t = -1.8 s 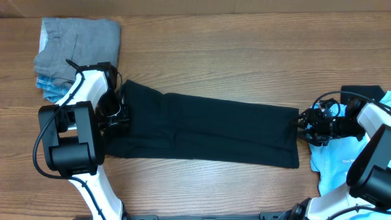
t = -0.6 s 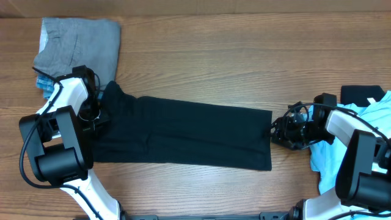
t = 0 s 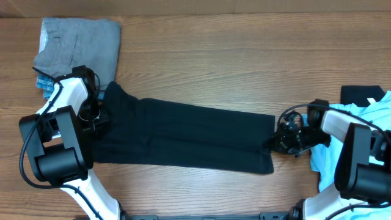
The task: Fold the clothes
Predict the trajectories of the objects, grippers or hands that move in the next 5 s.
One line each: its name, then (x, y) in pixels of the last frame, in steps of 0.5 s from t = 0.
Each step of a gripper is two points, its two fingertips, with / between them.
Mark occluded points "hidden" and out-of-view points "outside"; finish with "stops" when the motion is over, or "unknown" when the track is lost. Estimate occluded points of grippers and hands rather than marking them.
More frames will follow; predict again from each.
black shirt: (178, 133) (206, 126) (183, 126) stops
robot's left gripper: (96, 134)/(96, 134) (100, 101)/(107, 98) (94, 96)/(103, 92) (95, 97)/(104, 93) (91, 100)/(103, 96) (90, 101)/(102, 97) (90, 103)/(101, 98) (86, 107)/(103, 101) (109, 129)/(133, 121) (131, 119)/(146, 113) (132, 129)/(147, 119)
robot's right gripper: (265, 146)/(265, 146) (297, 121)/(297, 121) (222, 120)/(222, 120) (198, 119)/(206, 120) (220, 116)/(224, 117) (178, 137)/(178, 137) (209, 121)/(209, 121) (191, 122)/(191, 122) (227, 116)/(227, 116) stops

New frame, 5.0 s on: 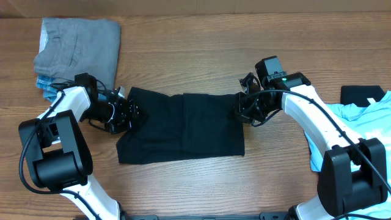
black shirt: (180, 126) (180, 126) (180, 126) (173, 134) (182, 129) (186, 127) (187, 126) (187, 126) (187, 126) (199, 130) (197, 129)
robot's left gripper: (132, 129)/(147, 119) (124, 130)/(135, 118) (137, 128)/(139, 127) (123, 137)/(123, 137) (150, 114)/(150, 114) (208, 116)/(224, 117) (158, 104)/(180, 102) (151, 105)/(165, 105) (171, 112)/(174, 112) (213, 150)/(217, 151) (182, 113)/(199, 117)
robot's right gripper: (228, 118)/(229, 118) (229, 119)/(229, 120) (229, 120)/(230, 120) (247, 105)/(248, 105) (268, 94)/(269, 95) (267, 94)/(269, 95) (216, 104)/(224, 106) (191, 112)/(203, 119) (223, 123)/(228, 127) (234, 117)/(242, 121) (218, 136)/(229, 137)

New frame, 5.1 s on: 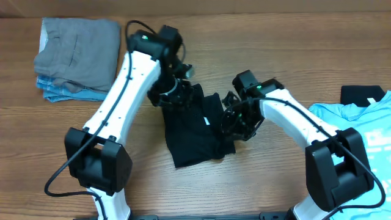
black shirt: (197, 128) (211, 127) (214, 127) (214, 127) (215, 126) (216, 124) (219, 120) (223, 121) (233, 121) (241, 122) (243, 120)
robot's left gripper: (173, 108)/(190, 111) (165, 104)/(183, 106) (165, 102)/(184, 105) (165, 102)/(184, 105) (165, 102)/(184, 105) (164, 101)/(185, 104) (163, 101)/(185, 104) (162, 100)/(185, 104) (163, 97)/(187, 101) (186, 107)/(208, 115) (200, 111)/(201, 111)
robot's right gripper: (219, 139)/(224, 140) (244, 127)/(259, 129) (213, 91)/(223, 89) (209, 96)/(217, 93) (210, 93)/(215, 92) (229, 77)/(230, 77) (246, 103)/(257, 104) (248, 126)/(248, 126) (273, 121)/(274, 122) (270, 123)/(283, 130) (263, 137)/(263, 137)

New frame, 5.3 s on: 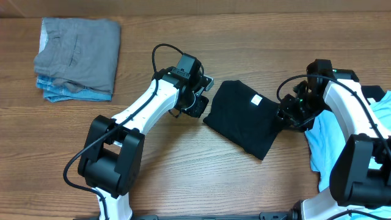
black shirt: (244, 118) (246, 118) (248, 118) (250, 118) (251, 118) (251, 118) (253, 121) (254, 122) (254, 124) (207, 87) (130, 29)
robot's left gripper: (200, 110)/(200, 111) (209, 108)/(218, 113) (203, 108)/(206, 109) (203, 97)/(222, 102) (202, 110)/(215, 114) (198, 104)/(219, 111) (201, 111)/(223, 116) (221, 114)/(239, 114) (235, 125)/(238, 125) (206, 100)/(207, 100) (122, 19)/(122, 18)
robot's right gripper: (272, 122)/(284, 129) (266, 140)/(269, 142) (280, 138)/(281, 139) (289, 116)/(290, 116) (279, 130)/(279, 130) (273, 120)/(273, 121) (272, 148)/(272, 149) (276, 151)/(277, 151) (277, 151)/(277, 151) (279, 122)/(279, 122) (281, 115)/(281, 115)

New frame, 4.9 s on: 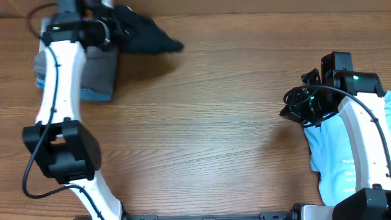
black shirt: (142, 34) (82, 12) (67, 15) (69, 29) (70, 39) stops
robot's left gripper: (139, 32)/(139, 32) (73, 7)/(73, 6) (60, 7)/(61, 7) (75, 33)/(77, 31) (48, 38)/(59, 28) (66, 61)/(72, 57) (47, 35)/(71, 26) (109, 96)/(151, 103) (117, 107)/(157, 108) stops
robot's right gripper: (281, 115)/(281, 115) (281, 117)/(281, 117) (281, 123)/(281, 123) (281, 122)/(281, 122) (280, 119)/(281, 119) (281, 122)/(281, 122) (285, 95)/(285, 95) (277, 107)/(304, 106) (275, 116)/(301, 116) (283, 106)/(314, 103) (266, 133)/(296, 120)

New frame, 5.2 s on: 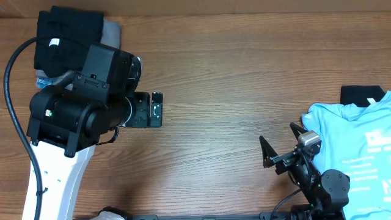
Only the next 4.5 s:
robot's left gripper: (118, 108)/(158, 108) (118, 108)/(158, 108) (118, 108)/(158, 108) (101, 73)/(143, 73) (90, 114)/(129, 116) (105, 129)/(139, 132) stops

